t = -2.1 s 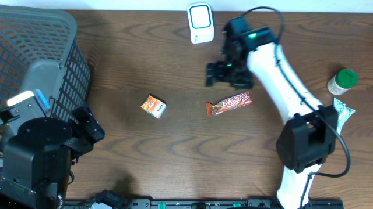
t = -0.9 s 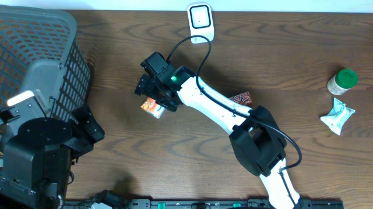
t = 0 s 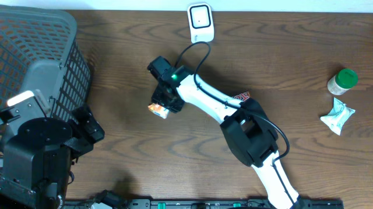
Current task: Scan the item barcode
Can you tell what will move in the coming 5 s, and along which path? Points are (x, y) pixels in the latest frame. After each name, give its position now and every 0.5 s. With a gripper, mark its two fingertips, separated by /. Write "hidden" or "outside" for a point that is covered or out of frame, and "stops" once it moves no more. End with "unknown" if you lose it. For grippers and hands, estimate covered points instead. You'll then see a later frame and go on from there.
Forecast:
small orange box: (159, 109) (182, 106) (189, 105) (193, 106) (198, 108) (202, 109) (205, 101) (205, 84) hidden hidden hidden
robot's right gripper: (158, 103)/(169, 109) (186, 98)/(198, 101) (190, 96)/(216, 101) (177, 103)/(203, 107) (182, 106)/(200, 110) (197, 112)/(211, 114) (199, 109)/(209, 112) (200, 65)/(209, 66) (198, 13)/(208, 13) (195, 5)/(203, 4) (199, 7)/(207, 6)

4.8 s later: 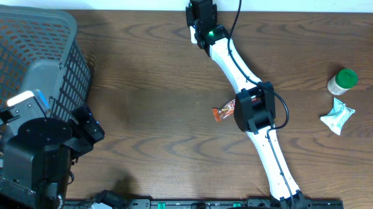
small orange box: hidden hidden hidden (324, 60) (322, 73) stops
red candy bar: (234, 105) (234, 105) (234, 105) (234, 105) (234, 105) (234, 105) (234, 105) (234, 105) (237, 103) (240, 102) (225, 108)
robot's right gripper: (196, 4)/(204, 3) (208, 17)/(217, 16) (272, 32)/(281, 31) (320, 55)/(330, 57) (317, 70)/(330, 74) (304, 34)/(334, 42) (230, 72)/(259, 71) (198, 104)/(225, 98) (197, 125)/(220, 114) (221, 112)/(229, 108) (230, 115)/(230, 115)

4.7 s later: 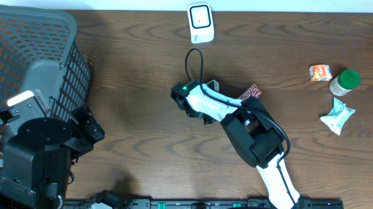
red candy bar: (241, 101) (214, 112) (186, 124) (165, 131) (173, 124) (183, 121) (190, 118) (192, 121) (200, 96) hidden hidden
robot's right gripper: (230, 110)/(230, 110) (211, 117)/(211, 117) (172, 126)/(172, 126) (165, 132)/(165, 132) (177, 121)/(177, 121) (195, 118)/(195, 118) (202, 117)/(202, 117) (202, 120)/(202, 120) (204, 95)/(204, 95) (209, 72)/(209, 72) (211, 33)/(211, 33)

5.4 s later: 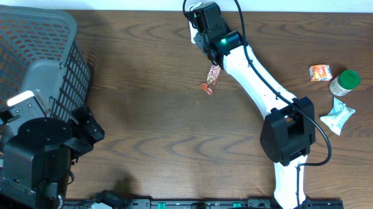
red candy bar: (213, 75) (213, 75) (214, 74) (214, 66) (209, 42) (204, 34) (200, 37) (232, 59) (299, 83) hidden (321, 107)
robot's right gripper: (206, 36)/(217, 28) (203, 59)/(224, 63) (211, 73)/(219, 77) (216, 67)/(216, 67) (208, 32)/(208, 32) (202, 24)/(202, 24) (201, 32)/(201, 32) (234, 55)/(234, 55) (298, 76)/(298, 76) (309, 87)/(337, 93) (296, 36)/(332, 49)

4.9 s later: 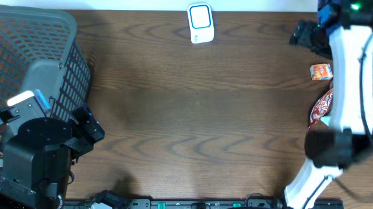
robot's right gripper: (297, 41)/(330, 53) (315, 49)/(357, 66) (334, 81)/outside outside (370, 158)/outside (318, 116)/(359, 123) (301, 111)/(335, 117) (286, 114)/(316, 121) (282, 117)/(312, 124) stops

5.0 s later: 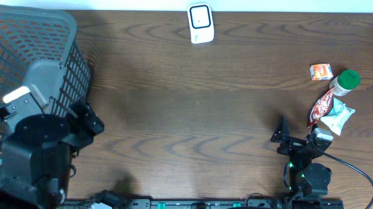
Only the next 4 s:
robot's left gripper: (45, 121)/(85, 100) (58, 110)/(90, 89) (70, 121)/(101, 107) (81, 126)/(109, 115) (85, 127)/(113, 117) stops

